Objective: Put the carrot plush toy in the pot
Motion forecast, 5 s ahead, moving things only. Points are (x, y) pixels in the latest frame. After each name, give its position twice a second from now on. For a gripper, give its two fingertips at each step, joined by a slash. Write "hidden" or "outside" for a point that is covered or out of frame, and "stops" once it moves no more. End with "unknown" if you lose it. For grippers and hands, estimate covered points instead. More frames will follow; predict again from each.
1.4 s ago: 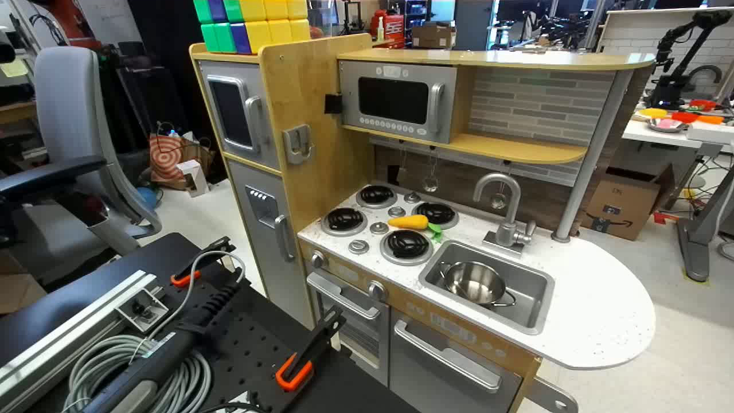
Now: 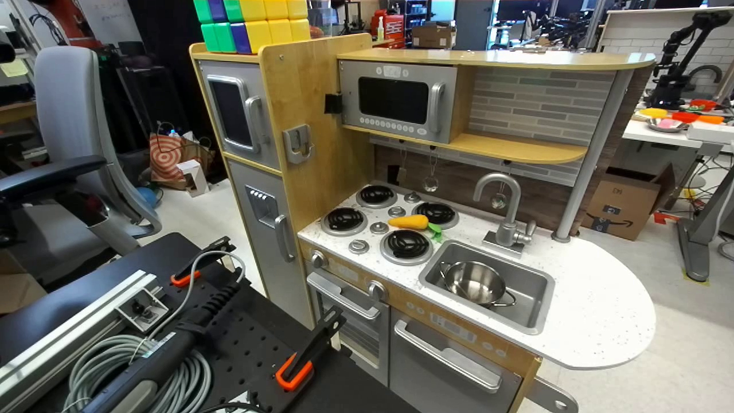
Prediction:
gripper: (339, 7)/outside (400, 117)/(378, 102) (408, 128)/(388, 114) (413, 140)/(400, 123) (401, 211)/(399, 193) (407, 229)/(405, 211) (409, 231)/(406, 213) (409, 233)/(405, 215) (414, 229)/(412, 210) (421, 233)/(420, 223) (427, 222)/(426, 220)

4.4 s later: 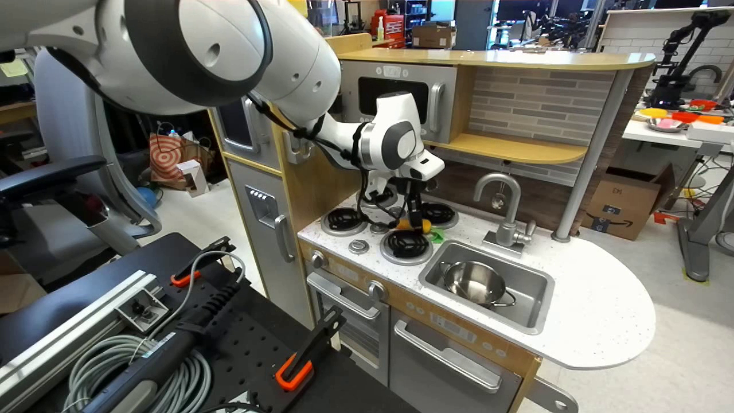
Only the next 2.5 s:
orange carrot plush toy: (420, 227) (425, 223) (456, 240) (477, 262) (475, 277) (473, 283)
gripper: (420, 233)/(419, 221) (424, 225)/(423, 222) (456, 232)/(456, 229) (484, 262)/(484, 259) (466, 275)/(467, 263) (444, 254)/(446, 228)

